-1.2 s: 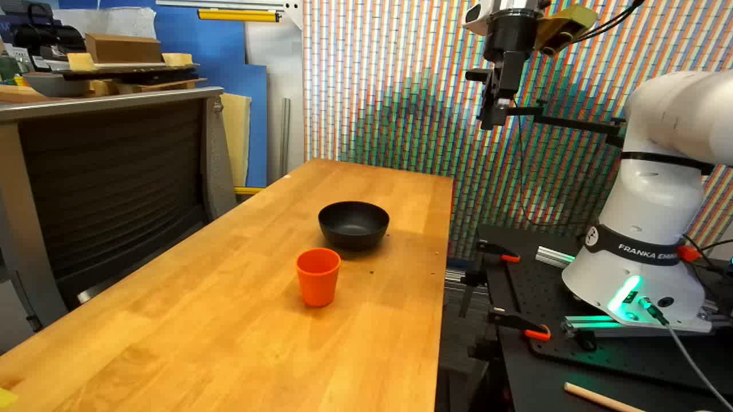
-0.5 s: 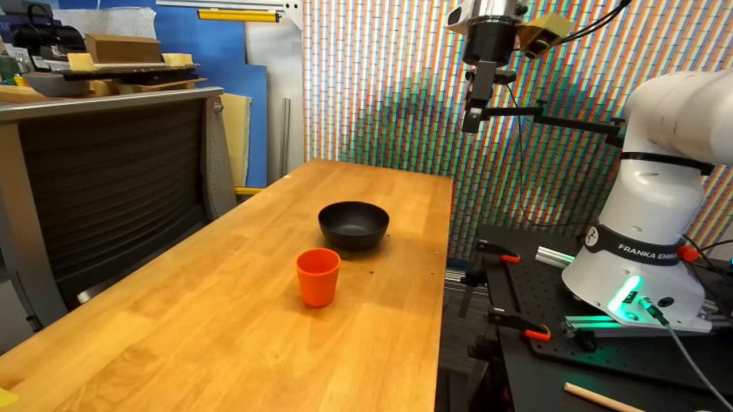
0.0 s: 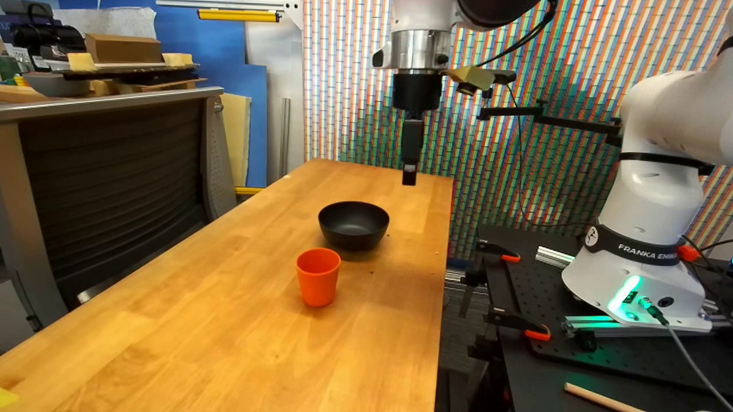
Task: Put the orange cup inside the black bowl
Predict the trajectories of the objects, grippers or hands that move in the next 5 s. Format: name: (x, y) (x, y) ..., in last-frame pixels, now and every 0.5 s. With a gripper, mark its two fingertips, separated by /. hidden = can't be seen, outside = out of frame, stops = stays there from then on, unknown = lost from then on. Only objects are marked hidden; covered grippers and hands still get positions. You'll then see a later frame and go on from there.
orange cup: (318, 277) (318, 277) (318, 277) (318, 277) (321, 277) (331, 248) (339, 227) (344, 224) stops
gripper: (411, 169)/(410, 184) (354, 199)/(350, 223) (318, 229)/(310, 256) (327, 237)/(317, 257) (330, 262)/(327, 268) (341, 250)/(340, 252) (365, 179)/(363, 180) (375, 182)/(373, 183) (361, 208)/(359, 209) (364, 194)/(348, 202) (387, 141)/(366, 147)

